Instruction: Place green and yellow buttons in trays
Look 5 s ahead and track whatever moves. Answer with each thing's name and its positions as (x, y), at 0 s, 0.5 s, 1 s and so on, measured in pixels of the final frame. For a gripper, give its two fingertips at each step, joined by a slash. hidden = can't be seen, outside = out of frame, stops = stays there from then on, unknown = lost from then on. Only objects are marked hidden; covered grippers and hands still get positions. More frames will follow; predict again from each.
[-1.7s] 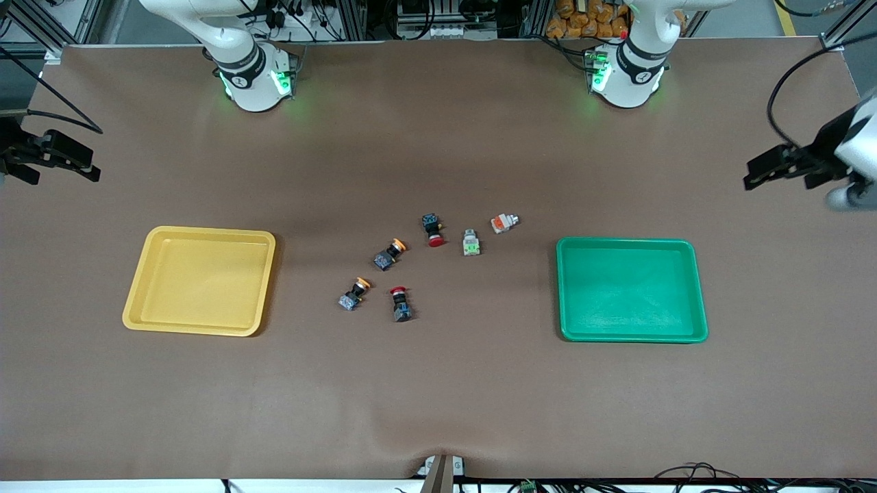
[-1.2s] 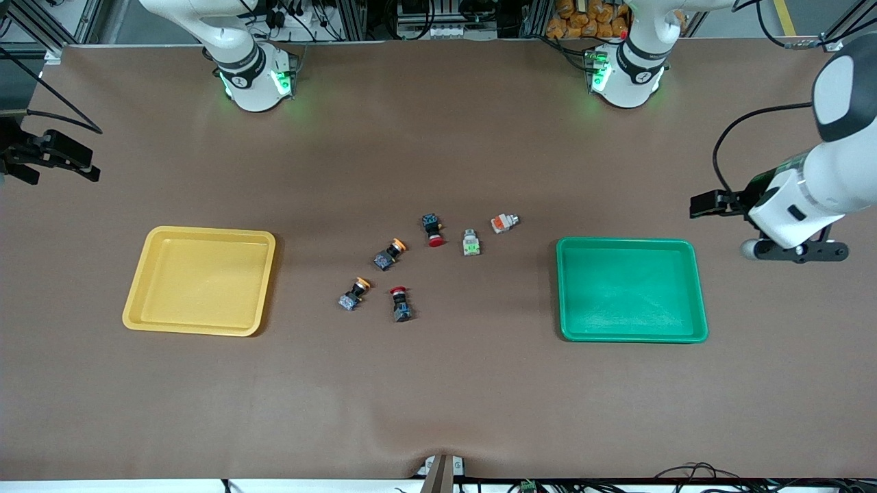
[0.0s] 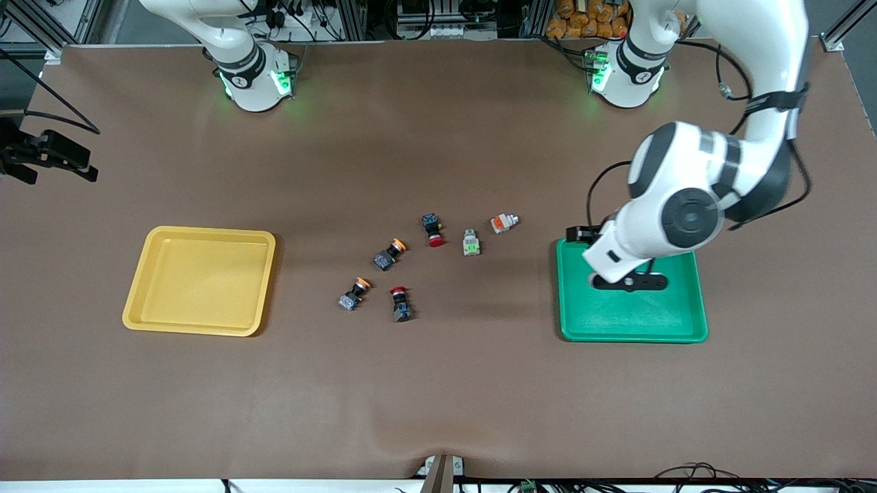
robot's left gripper: (576, 239)/(620, 240) (543, 241)/(582, 241) (522, 231)/(560, 231) (491, 216)/(526, 216) (488, 211)/(521, 213) (493, 230)/(528, 231) (487, 230)/(521, 230) (489, 235)/(523, 232) (490, 238)/(522, 228) (487, 236)/(519, 224) (488, 233)/(519, 221)

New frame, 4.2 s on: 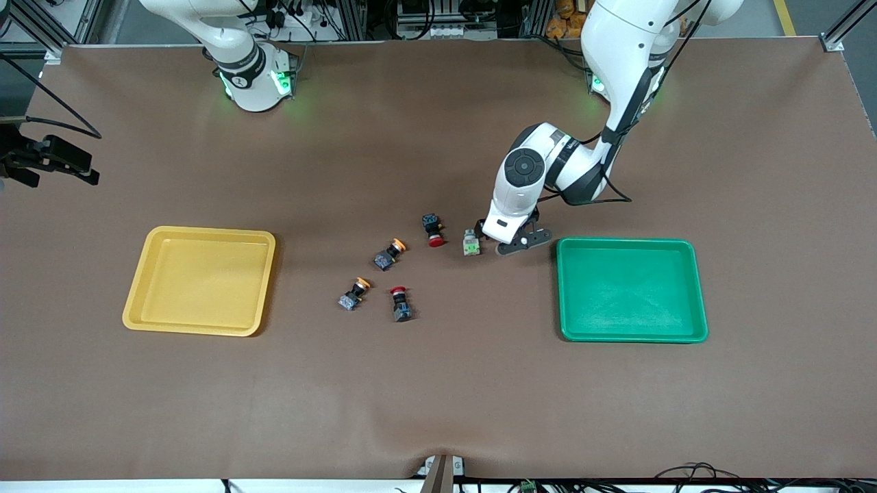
robot's left gripper: (488, 237)/(520, 227) (488, 234)/(519, 222) (488, 233)/(519, 221) (490, 233)/(518, 222) (495, 233)/(516, 225) (518, 236)/(541, 227) (555, 255)/(579, 247) (588, 273)/(612, 265) (589, 282)/(611, 275) (583, 284)/(616, 274) (580, 291)/(614, 282)
robot's right gripper: (40, 182)/(96, 180) (40, 182)/(96, 180) (40, 182)/(96, 180) (40, 182)/(95, 180) (70, 203)/(122, 200) (137, 247)/(185, 239) (205, 294)/(247, 284) (249, 300)/(288, 304) (317, 279)/(349, 296) (346, 266)/(376, 282) (364, 255)/(395, 269)

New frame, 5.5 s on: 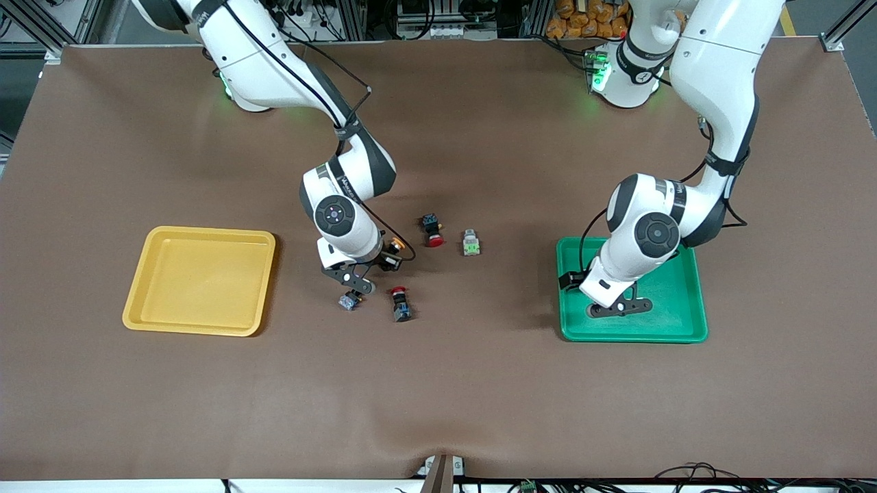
yellow-capped black button: (389, 255) (331, 274) (240, 286) (146, 282) (166, 285) (180, 286) (180, 286) hidden (180, 286) stops
robot's left gripper: (569, 289)/(605, 285) (548, 280)/(585, 279) (520, 270)/(558, 273) (502, 259)/(539, 264) (483, 254)/(520, 259) (465, 249)/(500, 252) (450, 243)/(484, 243) (457, 246)/(479, 245) (461, 248)/(476, 247) (469, 251)/(485, 250) (489, 263)/(505, 261)
robot's right gripper: (375, 259)/(389, 266) (313, 280)/(327, 289) (226, 295)/(242, 299) (139, 292)/(154, 292) (153, 288)/(169, 287) (165, 296)/(196, 293) (228, 301)/(261, 308) (286, 301)/(315, 318) (324, 303)/(351, 323) (331, 306)/(353, 322) (335, 308)/(349, 317)

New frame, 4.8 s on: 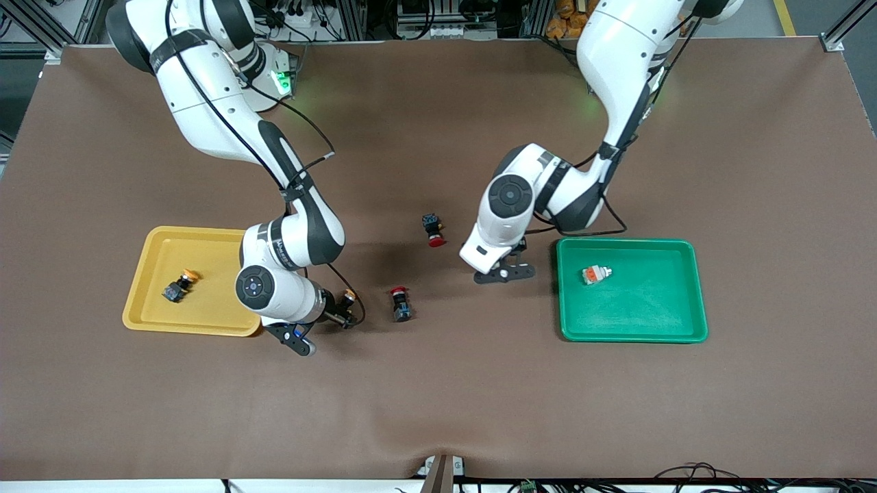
white and green button: hidden hidden hidden (608, 278) (658, 293) stops
yellow-capped black button: (343, 304) (341, 307) (276, 308) (226, 290) stops
robot's left gripper: (482, 259)/(497, 257) (514, 270)/(530, 268) (556, 278)/(573, 277) (605, 288)/(622, 288) (652, 296)/(668, 297) (646, 297)/(661, 298) (640, 298)/(673, 299) (649, 300)/(687, 301) (662, 301)/(703, 303) (680, 292)/(724, 294) (688, 274)/(736, 278)
robot's right gripper: (332, 306)/(351, 319) (334, 309)/(346, 317) (271, 308)/(284, 314) (218, 292)/(232, 295) (195, 290)/(226, 293) (167, 273)/(204, 272) (117, 246)/(160, 243) (65, 219)/(115, 217) (40, 188)/(94, 185) (51, 187)/(102, 184) (34, 187)/(87, 185)

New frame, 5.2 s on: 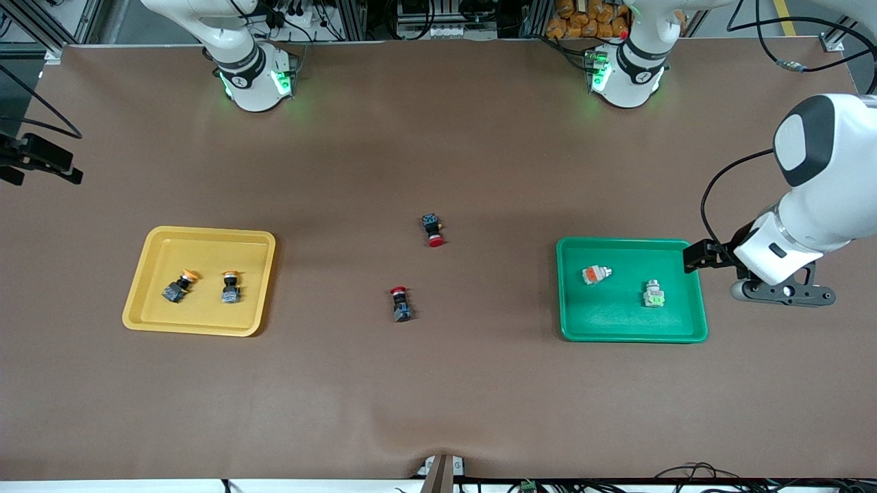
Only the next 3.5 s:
robot's left gripper: (688, 271)/(736, 275) (693, 254)/(745, 259) (702, 233)/(757, 240) (714, 206)/(772, 213) (733, 191)/(794, 197) (733, 193)/(791, 196) (736, 196)/(790, 192) (738, 193)/(792, 189)
robot's right gripper: (24, 180)/(79, 178) (46, 170)/(103, 172) (40, 172)/(93, 170) (46, 168)/(98, 168) stops

